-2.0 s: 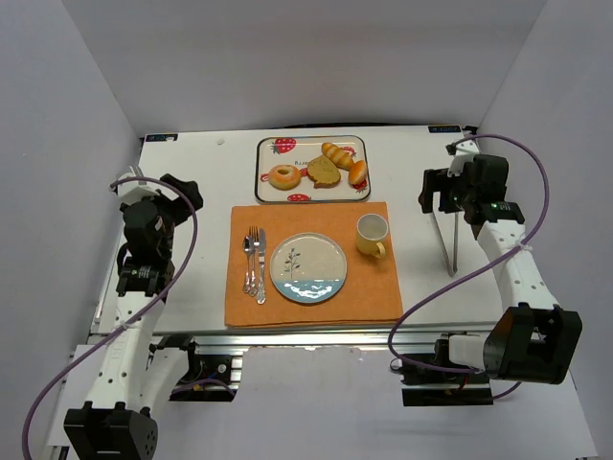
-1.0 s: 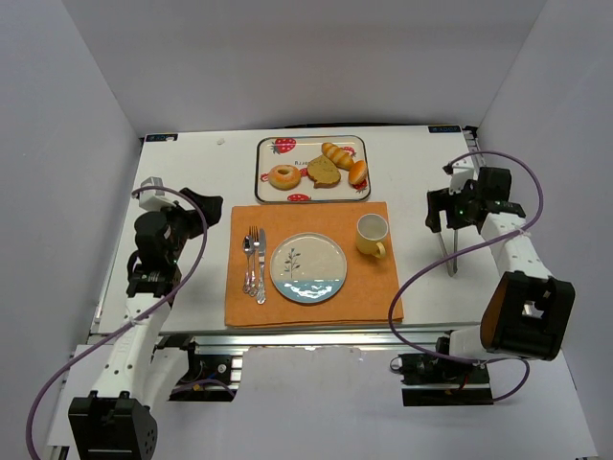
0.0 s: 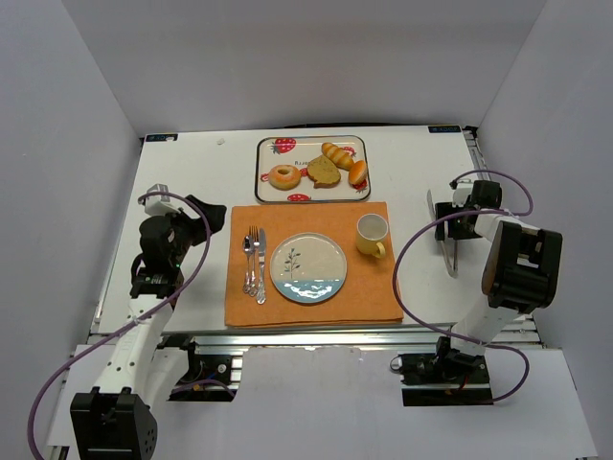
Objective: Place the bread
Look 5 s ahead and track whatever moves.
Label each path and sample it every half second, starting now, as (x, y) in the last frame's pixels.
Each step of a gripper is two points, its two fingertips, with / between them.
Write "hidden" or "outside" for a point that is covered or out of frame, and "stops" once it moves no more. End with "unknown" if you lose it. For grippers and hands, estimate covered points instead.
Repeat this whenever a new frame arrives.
metal tongs: (447, 231) (447, 231) (447, 231) (444, 233) (433, 193) (392, 180) (347, 185) (324, 187) (319, 187) stops
robot's right gripper: (438, 236)/(461, 234) (438, 238)/(463, 235) (438, 240)/(458, 236) (444, 239)/(446, 239) (433, 201)/(441, 197) (385, 189)/(391, 183) (347, 194)/(351, 186) (324, 190)/(326, 178) (321, 188)/(323, 175) (318, 190)/(319, 177) (316, 190)/(317, 177)

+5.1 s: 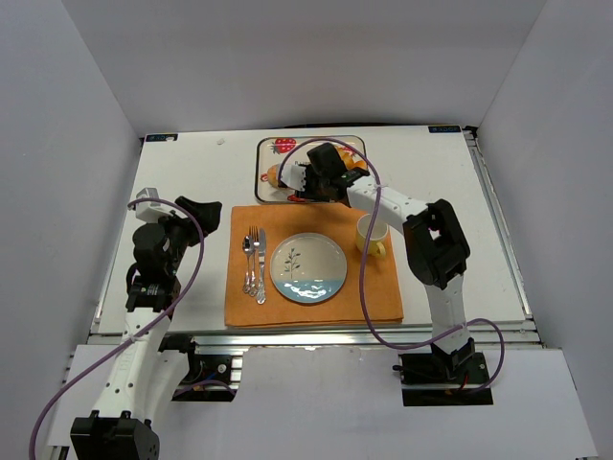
bagel: (283, 176) (283, 176) (283, 176) (283, 175) (283, 174) (289, 220) (307, 258) (313, 263) (311, 266) (310, 270) (309, 277)
metal tongs: (314, 188) (314, 187) (314, 187) (316, 186) (319, 185) (328, 226) (343, 262) (347, 264) (346, 266) stops
robot's right gripper: (316, 191)/(318, 178) (315, 190)/(318, 177) (315, 195)/(319, 182) (317, 193)/(319, 186) (321, 191)/(323, 184) (342, 229)/(343, 221) (360, 264)/(360, 256) (361, 268)/(361, 257) (361, 272)/(361, 259) (361, 275)/(361, 260) (362, 279)/(361, 264)

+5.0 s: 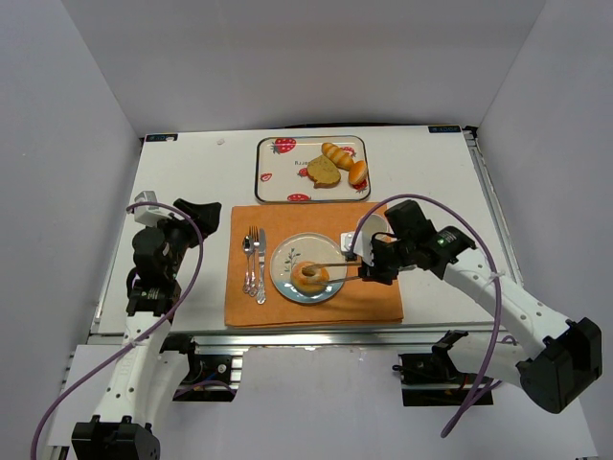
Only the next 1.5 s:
metal tongs: (346, 271) (372, 205) (435, 234) (432, 238)
robot's left gripper: (197, 215)/(218, 203) (220, 209)/(220, 208) (263, 235)/(283, 233) (262, 239)/(284, 237)
robot's right gripper: (361, 279)/(361, 264) (375, 210)/(377, 207) (433, 240)/(436, 240) (421, 249)/(448, 247)

